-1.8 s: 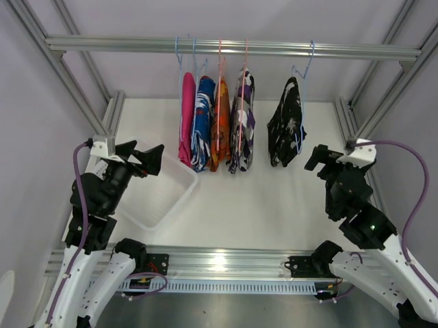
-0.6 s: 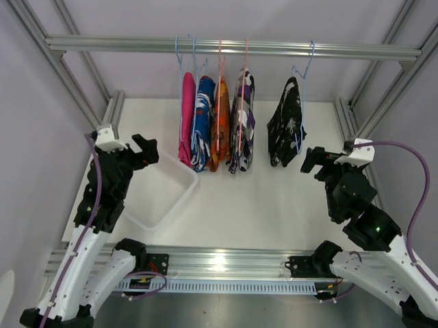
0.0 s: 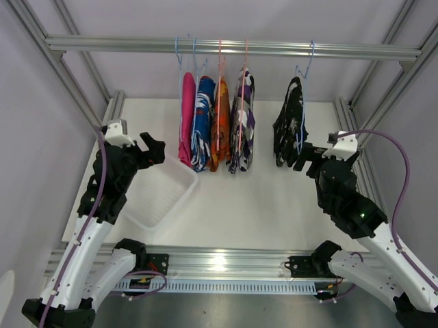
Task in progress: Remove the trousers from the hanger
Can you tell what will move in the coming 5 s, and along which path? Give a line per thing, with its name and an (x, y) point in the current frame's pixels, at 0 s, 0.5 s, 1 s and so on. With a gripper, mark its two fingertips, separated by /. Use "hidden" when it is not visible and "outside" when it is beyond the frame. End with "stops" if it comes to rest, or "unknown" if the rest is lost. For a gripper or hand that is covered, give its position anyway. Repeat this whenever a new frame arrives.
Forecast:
left gripper: (142, 133)/(164, 142) (142, 135)/(168, 142) (140, 136)/(168, 142) (138, 137)/(167, 142) (139, 137)/(169, 142) (140, 138)/(170, 143) (141, 138)/(171, 144) stops
right gripper: (294, 169)/(307, 174) (316, 175)/(330, 182) (317, 129)/(331, 136) (315, 91)/(329, 97) (297, 95)/(309, 105) (293, 96)/(302, 108) (293, 96)/(300, 105) (292, 96)/(297, 103) (290, 97)/(294, 102) (289, 96)/(291, 99) (290, 92)/(292, 94)

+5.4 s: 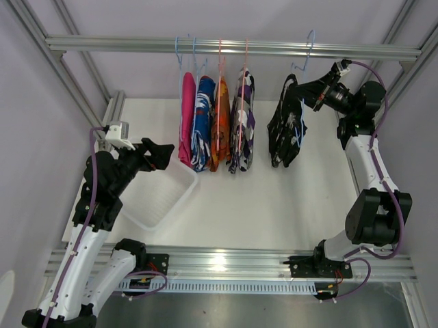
black and white patterned trousers: (286, 124) (287, 126) (291, 122) (297, 134) (299, 143) (293, 150) (286, 158) (282, 161) (282, 161) (283, 164) (282, 165)
light blue wire hanger: (301, 91) (303, 92) (306, 92) (305, 104) (305, 113) (301, 118) (297, 122) (296, 124) (297, 124) (297, 128) (296, 133)
left gripper: (143, 139)/(174, 145) (143, 139)/(175, 145) (144, 139)/(175, 145) (171, 150)/(196, 165) (204, 160)/(225, 183) (221, 159)/(244, 183) (237, 157)/(262, 182) (249, 160)/(273, 183) (252, 162)/(275, 183) (254, 162)/(277, 182) (253, 159)/(277, 179)
right gripper: (291, 90)/(292, 92) (292, 90)/(294, 93) (294, 90)/(296, 93) (292, 101)/(293, 104) (291, 108)/(292, 111) (286, 112)/(287, 115) (281, 116)/(282, 119) (279, 117)/(280, 119) (280, 117)/(281, 120) (281, 121)/(281, 124) (279, 127)/(281, 130)

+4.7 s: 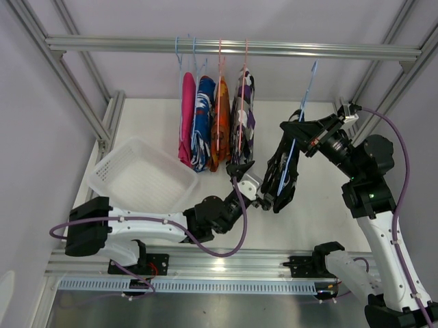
black and white patterned trousers: (282, 166) (282, 166) (283, 168) (283, 170) (280, 165) (279, 162) (265, 160) (254, 159) (240, 155) (206, 153) (171, 156)
light blue wire hanger: (296, 131) (295, 136) (292, 142) (289, 147) (287, 149) (286, 150) (283, 154) (275, 163) (268, 171) (267, 173) (266, 174)
left gripper: (255, 161)/(277, 181) (255, 158)/(278, 178) (259, 156)/(280, 175) (264, 154)/(283, 172) (272, 158)/(282, 164) (273, 157)/(279, 162) (259, 154)/(264, 158) (248, 150)/(253, 154) (226, 141)/(230, 146) (181, 141)/(183, 147) (129, 150)/(131, 155)
right gripper: (280, 124)/(281, 126) (278, 130)/(280, 133) (276, 136)/(277, 138) (273, 141)/(274, 144) (270, 144)/(272, 146) (270, 145)/(271, 148) (270, 153)/(271, 155) (265, 164)/(265, 167) (257, 174)/(257, 176) (255, 176)/(255, 178) (253, 177)/(254, 179)

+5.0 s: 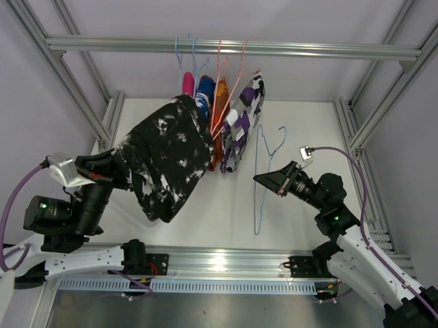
black and white patterned trousers: (168, 156) (150, 158) (133, 160) (112, 164) (90, 177) (115, 180) (119, 183) (123, 185) (133, 188) (144, 187) (154, 179)
left gripper: (125, 150)/(127, 156) (106, 155)/(108, 160) (86, 159)/(89, 165) (67, 164)/(70, 170) (60, 168)/(64, 173) (86, 171)/(89, 176) (98, 171)/(102, 175) (110, 171)/(114, 174) (128, 168)/(134, 171) (141, 161)/(153, 164) (117, 146)/(158, 131)

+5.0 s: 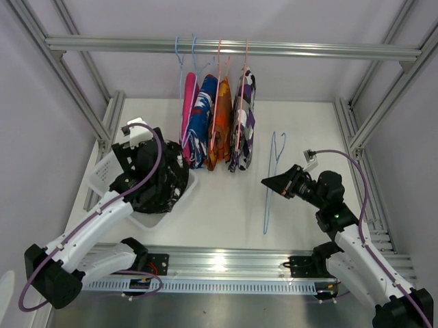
light blue wire hanger: (272, 180) (274, 182) (275, 183) (277, 183) (278, 184) (278, 165) (278, 131) (277, 104) (279, 94) (279, 89) (279, 89)
left gripper: (115, 145)/(158, 128) (129, 147)/(170, 139) (141, 150)/(181, 149) (145, 144)/(178, 149) (148, 135)/(173, 145) (146, 136)/(169, 145) (140, 143)/(164, 149) (138, 148)/(162, 151) stops
right gripper: (261, 180)/(261, 182) (262, 182)/(263, 184) (264, 183)/(265, 185) (266, 183)/(266, 185) (266, 184)/(267, 186) (266, 167)/(267, 169) (265, 135)/(266, 137) (264, 107)/(264, 109) (266, 96)/(267, 98) (266, 92)/(266, 94) (266, 92)/(266, 94)

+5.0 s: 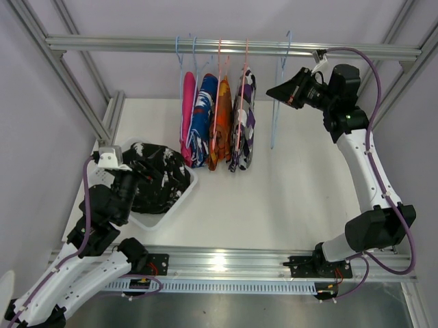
right gripper: (266, 92)/(266, 94) (262, 94)/(263, 96) (263, 92)/(264, 94) (263, 90)/(263, 93) (262, 89)/(263, 92) (262, 95)/(263, 98) (266, 100)/(272, 106) (268, 107)/(278, 117) (270, 114)/(284, 129) (264, 115)/(283, 132) (248, 108)/(267, 122)

